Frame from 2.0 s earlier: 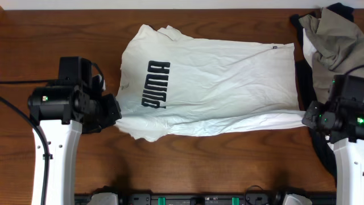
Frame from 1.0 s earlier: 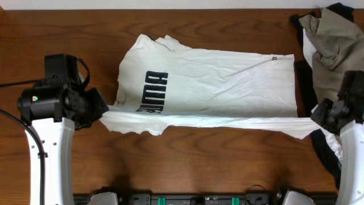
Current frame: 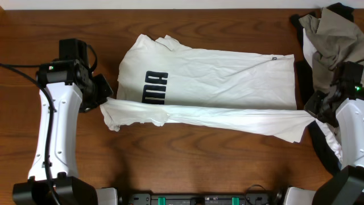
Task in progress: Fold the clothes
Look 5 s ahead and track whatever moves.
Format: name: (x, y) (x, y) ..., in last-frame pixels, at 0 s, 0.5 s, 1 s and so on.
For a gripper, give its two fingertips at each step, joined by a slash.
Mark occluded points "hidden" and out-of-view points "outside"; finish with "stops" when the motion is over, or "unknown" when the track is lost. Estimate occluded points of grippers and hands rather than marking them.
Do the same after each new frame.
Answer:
robot's left gripper: (101, 100)/(102, 100) (103, 100)/(104, 100) (106, 101)/(106, 101) (106, 97)/(106, 97) (95, 96)/(114, 85) (94, 107)/(116, 97) (115, 124)/(134, 117) (120, 131)/(139, 123) (117, 129)/(136, 122) (118, 127)/(136, 120) (124, 127)/(130, 125)
robot's right gripper: (317, 113)/(317, 113) (313, 112)/(313, 112) (308, 107)/(308, 107) (303, 108)/(303, 108) (295, 98)/(301, 101) (294, 99)/(298, 100) (287, 112)/(290, 114) (285, 116)/(289, 118) stops

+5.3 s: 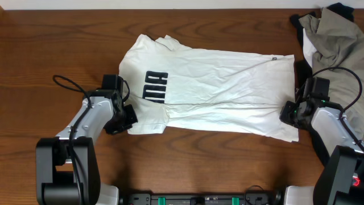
robot's left gripper: (128, 126)/(128, 126) (129, 118)/(129, 118) (132, 81)/(133, 81) (135, 90)/(136, 90) (126, 114)/(126, 114) (119, 118)/(129, 113) (105, 112)/(116, 107) (105, 128)/(115, 121) (109, 134)/(118, 128) stops
robot's right gripper: (285, 117)/(289, 118) (285, 116)/(289, 118) (285, 116)/(289, 118) (285, 116)/(289, 118) (285, 116)/(289, 118) (286, 117)/(289, 118) (269, 83)/(273, 83) (215, 100)/(217, 99) (214, 106)/(217, 105) (216, 103)/(219, 102) (209, 111)/(212, 110)

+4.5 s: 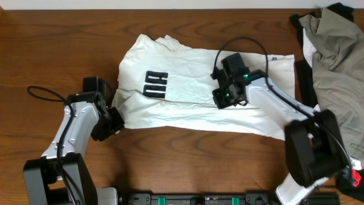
robot's left gripper: (109, 134)/(119, 129) (109, 133)/(119, 127) (110, 133)/(119, 128) (112, 132)/(122, 127) (114, 128)/(115, 128) (89, 119)/(93, 117) (84, 116)/(89, 115) (100, 97)/(101, 97) (102, 111)/(103, 111) (98, 128)/(99, 127) (85, 107)/(98, 101)
robot's right gripper: (216, 101)/(219, 100) (208, 112)/(211, 111) (208, 115)/(211, 114) (208, 115)/(211, 114) (209, 115)/(211, 114) (209, 115)/(211, 114) (209, 115)/(211, 114) (209, 115)/(211, 114) (210, 115)/(212, 115) (210, 116)/(212, 115) (215, 85)/(224, 82)

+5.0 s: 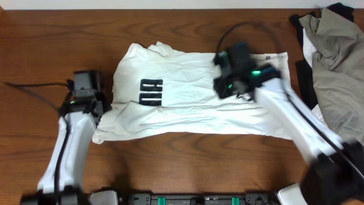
white Puma T-shirt: (198, 93) (198, 93) (198, 94) (198, 94) (198, 95) (198, 95) (198, 95) (198, 95) (199, 97) (199, 101) (200, 106)
robot's left gripper: (85, 107)/(98, 101) (106, 53)/(124, 49) (126, 45)/(140, 42) (137, 50)/(137, 49) (133, 52)/(134, 51) (133, 53)/(134, 53) (133, 54)/(134, 53) (133, 54)/(134, 54) (133, 61)/(133, 61) (124, 61)/(124, 61) (119, 75)/(119, 75)
robot's right gripper: (215, 85)/(224, 82) (251, 77)/(262, 76) (252, 82)/(262, 81) (253, 81)/(262, 81) (266, 58)/(276, 59) (276, 61)/(286, 63) (276, 56)/(285, 58) (280, 58)/(280, 58) (286, 63)/(286, 63) (290, 72)/(290, 72) (295, 81)/(295, 81)

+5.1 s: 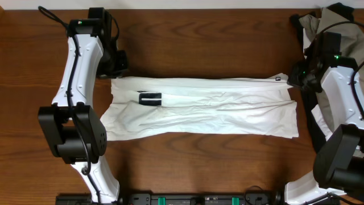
white Puma T-shirt: (200, 107) (200, 102) (200, 97) (200, 99) (201, 108) (202, 110) stops
robot's left gripper: (118, 77)/(119, 77) (118, 67)/(119, 67) (121, 45)/(121, 45) (122, 64)/(123, 64) (124, 87)/(124, 86) (124, 101)/(124, 101) (123, 104)/(124, 103) (123, 104)/(124, 104) (123, 108)/(123, 108) (120, 114)/(124, 113) (122, 117)/(123, 116)
robot's right gripper: (296, 82)/(296, 82) (302, 74)/(302, 74) (300, 52)/(300, 52) (301, 70)/(301, 70) (302, 85)/(302, 85) (299, 95)/(299, 95) (294, 104)/(299, 106) (297, 97)/(298, 97) (285, 110)/(285, 110) (280, 113)/(281, 113) (280, 113)/(281, 113)

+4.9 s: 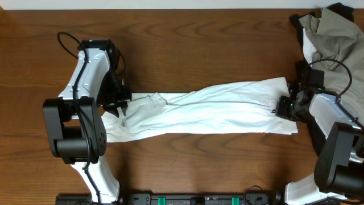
white Puma T-shirt: (202, 112) (202, 112) (199, 113) (189, 111) (177, 109) (172, 108) (172, 108) (176, 108) (196, 106) (189, 107) (176, 108)
robot's left gripper: (120, 116)/(124, 115) (126, 112)/(127, 112) (123, 125)/(123, 125) (118, 120)/(118, 120) (112, 113)/(113, 113) (108, 113)/(112, 112) (108, 113)/(112, 112) (110, 113)/(114, 110) (93, 95)/(109, 87) stops
robot's right gripper: (280, 113)/(281, 113) (280, 113)/(281, 113) (280, 113)/(281, 113) (272, 111)/(275, 112) (283, 99)/(297, 103) (276, 109)/(289, 115) (267, 106)/(279, 112) (268, 110)/(268, 110) (289, 95)/(289, 95) (254, 94)/(254, 94) (215, 94)/(215, 94)

